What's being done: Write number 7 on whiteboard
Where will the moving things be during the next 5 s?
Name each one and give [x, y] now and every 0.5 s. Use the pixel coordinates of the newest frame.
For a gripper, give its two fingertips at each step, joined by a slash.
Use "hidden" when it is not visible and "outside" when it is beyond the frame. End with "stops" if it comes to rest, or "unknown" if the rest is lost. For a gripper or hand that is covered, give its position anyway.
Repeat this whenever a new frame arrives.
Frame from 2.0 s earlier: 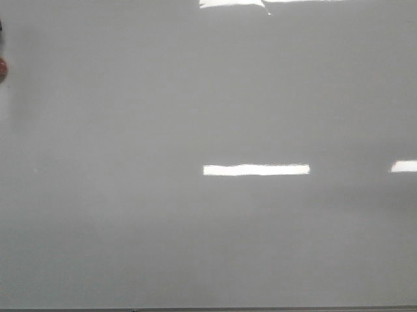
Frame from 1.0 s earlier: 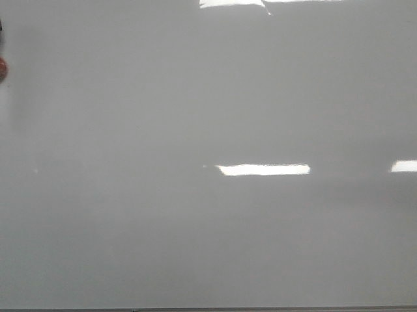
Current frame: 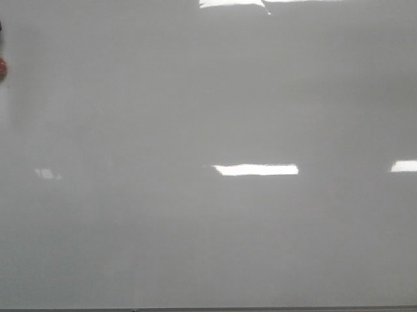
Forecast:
whiteboard marker with red magnet: [1, 67] [1, 67] [1, 67] [1, 67] [1, 67] [1, 67] hidden [33, 20] [158, 93] [210, 117] [216, 114]
left gripper: outside outside outside outside [5, 72]/[1, 87] [10, 54]/[2, 81] [6, 51]/[0, 58] outside [124, 140]/[138, 123] [165, 169]/[182, 152] [171, 166]/[188, 149]
right gripper: outside outside outside outside outside outside outside outside outside [339, 122]/[325, 80] [291, 117]/[279, 83]

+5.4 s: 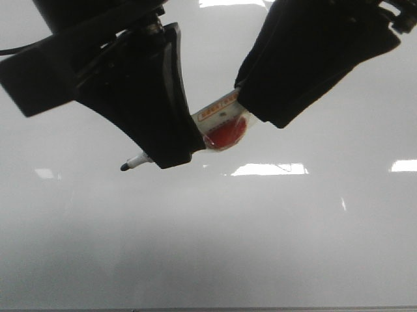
whiteboard marker with red magnet: [221, 112] [251, 113] [375, 0] [382, 5] [325, 22] [294, 44] [304, 71] [313, 89] [322, 75] [329, 64] [330, 65]
left gripper: [177, 164]/[194, 147] [133, 123]/[152, 106] outside outside outside outside outside outside outside [241, 91]/[263, 57] [279, 119]/[300, 90]
right gripper: [251, 112]/[241, 86] [276, 116]/[263, 91] outside [415, 8]/[412, 0] [346, 32]/[337, 13] [310, 53]/[302, 36] [323, 87]/[316, 71] [339, 112]/[332, 92] [368, 98]/[360, 67] [392, 87]/[383, 47] [393, 88]/[383, 47]

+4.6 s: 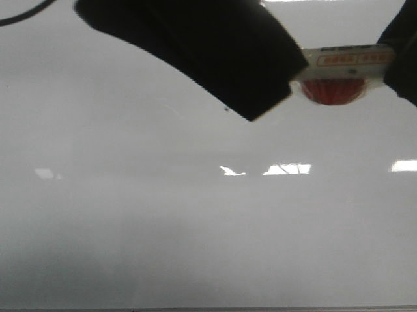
whiteboard marker with red magnet: [329, 64] [330, 65] [305, 75] hidden hidden hidden hidden hidden hidden hidden hidden
left gripper: [271, 106]/[295, 73] [281, 122]/[302, 94] [255, 127]/[274, 103] outside outside outside outside outside outside outside outside
right gripper: [392, 87]/[383, 47] [393, 88]/[383, 47] [411, 99]/[381, 51] outside outside outside outside outside outside outside outside

